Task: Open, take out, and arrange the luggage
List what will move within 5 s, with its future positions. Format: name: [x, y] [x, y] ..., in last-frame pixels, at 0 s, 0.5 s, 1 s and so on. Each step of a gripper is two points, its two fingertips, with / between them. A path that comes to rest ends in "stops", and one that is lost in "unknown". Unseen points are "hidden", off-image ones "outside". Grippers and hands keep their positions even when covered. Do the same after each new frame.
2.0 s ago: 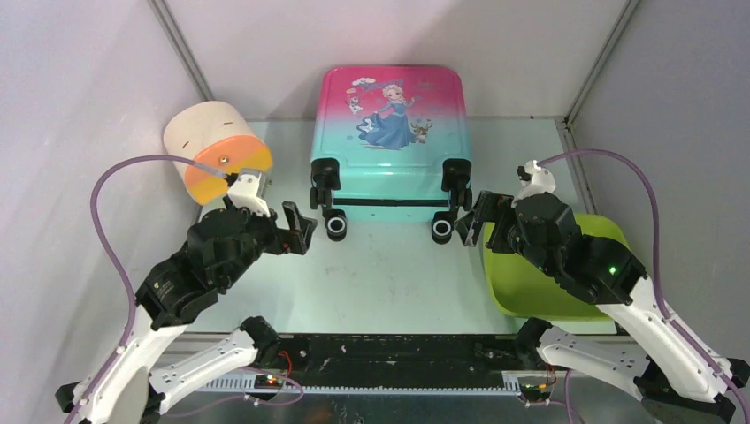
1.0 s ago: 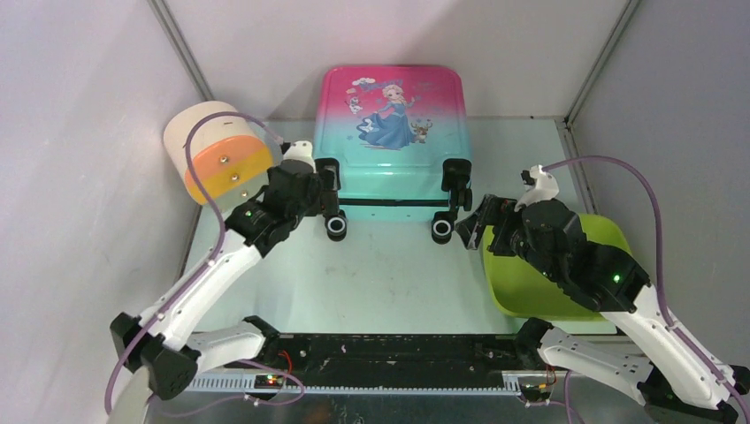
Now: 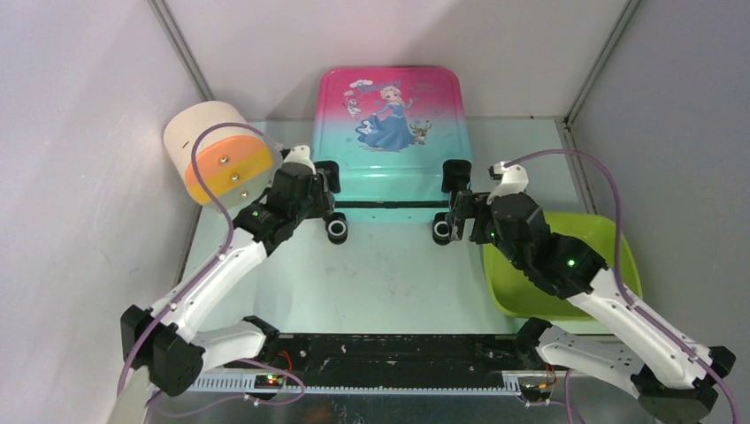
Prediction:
robot's left gripper: [317, 200]/[331, 199] [314, 219]/[328, 215] [323, 226]/[341, 223] [266, 201]/[296, 202] [255, 198]/[278, 191] [259, 218]/[281, 208] [257, 221]/[280, 212] [258, 220]/[280, 213] [275, 213]/[297, 214] [291, 209]/[311, 215] [309, 207]/[324, 219]
robot's right gripper: [448, 215]/[484, 212] [449, 209]/[477, 205] [458, 195]/[474, 191] [462, 187]/[482, 181] [436, 184]/[463, 187] [340, 223]/[372, 217] [310, 227]/[342, 218] [328, 229]/[345, 224] [341, 230]/[357, 222] [352, 230]/[366, 220] [358, 229]/[372, 219]

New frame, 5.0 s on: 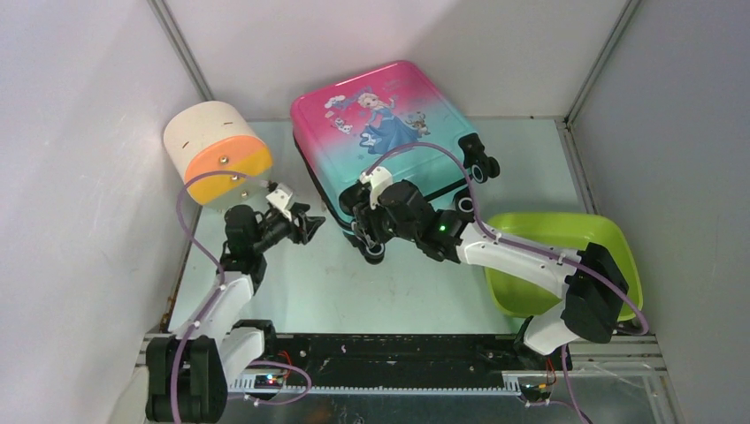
robot's left gripper: [311, 207]/[325, 218] [326, 224]/[341, 234] [327, 217]/[342, 224] [330, 208]/[345, 215] [343, 213]/[343, 213] [331, 211]/[341, 215] [338, 214]/[350, 221] [342, 212]/[353, 220] [346, 215]/[346, 215] [347, 221]/[352, 225] [340, 209]/[352, 217]
robot's right gripper: [358, 229]/[372, 218] [372, 229]/[383, 217] [378, 230]/[389, 217] [379, 230]/[389, 217] [379, 230]/[389, 217] [379, 229]/[390, 216] [387, 230]/[397, 217] stops

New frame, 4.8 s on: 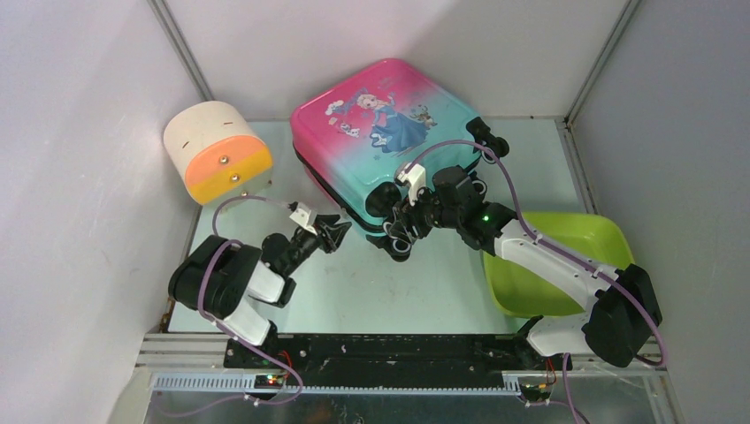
robot's left gripper: [341, 214]/[351, 221] [344, 210]/[355, 219] [347, 211]/[355, 218] [349, 212]/[349, 212] [348, 216]/[357, 223] [348, 216]/[358, 225] [351, 214]/[361, 223] [351, 214]/[360, 223] [344, 213]/[355, 221] [349, 213]/[358, 221] [357, 220]/[357, 220]

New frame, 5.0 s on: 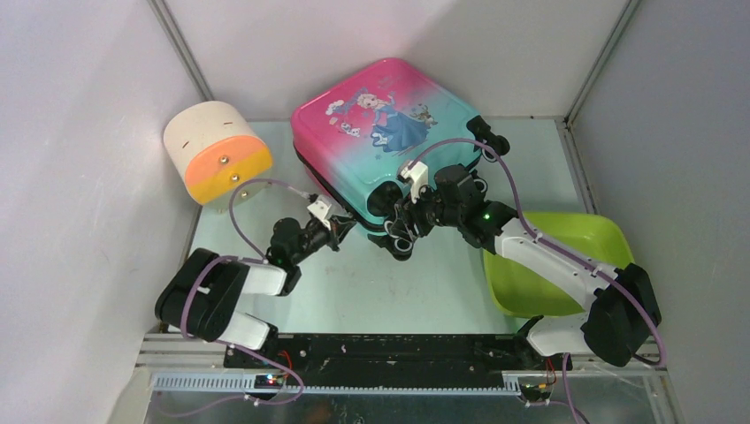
robot's left gripper: [356, 220]/[356, 220] [364, 236]/[364, 236] [373, 242]/[374, 242] [371, 241]/[391, 262] [338, 235]/[365, 250] [333, 234]/[350, 239] [358, 244]/[362, 246] [374, 236]/[379, 237] [375, 234]/[381, 236] [373, 232]/[379, 233] [371, 231]/[376, 232]
robot's right gripper: [390, 230]/[400, 218] [377, 230]/[388, 220] [363, 230]/[376, 223] [367, 228]/[387, 217] [394, 244]/[413, 231] [376, 264]/[390, 252] [367, 257]/[382, 243] [362, 251]/[375, 239] [360, 240]/[371, 232] [364, 232]/[370, 229] [365, 231]/[365, 231]

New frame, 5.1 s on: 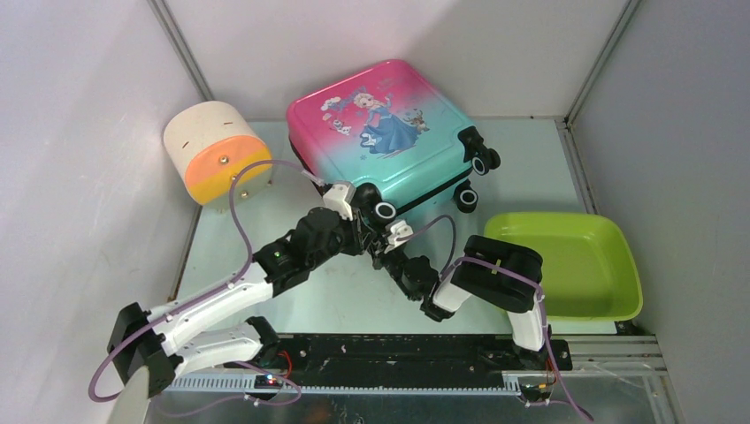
robot's left gripper: [369, 231]/[375, 232] [360, 231]/[366, 232] [343, 228]/[368, 230] [344, 222]/[375, 216] [356, 218]/[389, 206] [352, 231]/[381, 215] [361, 226]/[381, 215] [356, 227]/[376, 217] [339, 231]/[360, 223] stops
robot's right gripper: [366, 231]/[366, 231] [377, 229]/[377, 229] [382, 227]/[382, 227] [386, 227]/[386, 227] [386, 228]/[386, 228] [386, 228]/[386, 228] [386, 229]/[386, 229] [396, 225]/[396, 225] [386, 233]/[394, 230] [378, 234]/[390, 228] [385, 229]/[386, 229]

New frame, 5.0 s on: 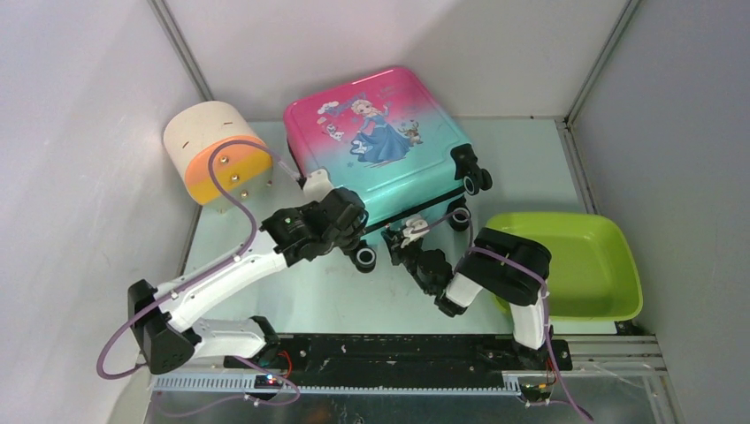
robot's left gripper: [337, 231]/[357, 223] [319, 234]/[339, 227] [316, 235]/[336, 229] [308, 235]/[328, 230] [299, 232]/[319, 228] [292, 229]/[312, 225] [296, 226]/[315, 226] [301, 223]/[319, 227] [300, 224]/[319, 228] [300, 224]/[318, 228] [292, 207]/[314, 209]
robot's right gripper: [385, 229]/[386, 229] [408, 224]/[408, 224] [426, 225]/[426, 225] [436, 224]/[437, 224] [442, 225]/[442, 225] [454, 219]/[454, 219] [463, 216]/[463, 216] [470, 201]/[470, 201] [466, 185]/[467, 185] [462, 175]/[462, 175] [457, 175]/[457, 175]

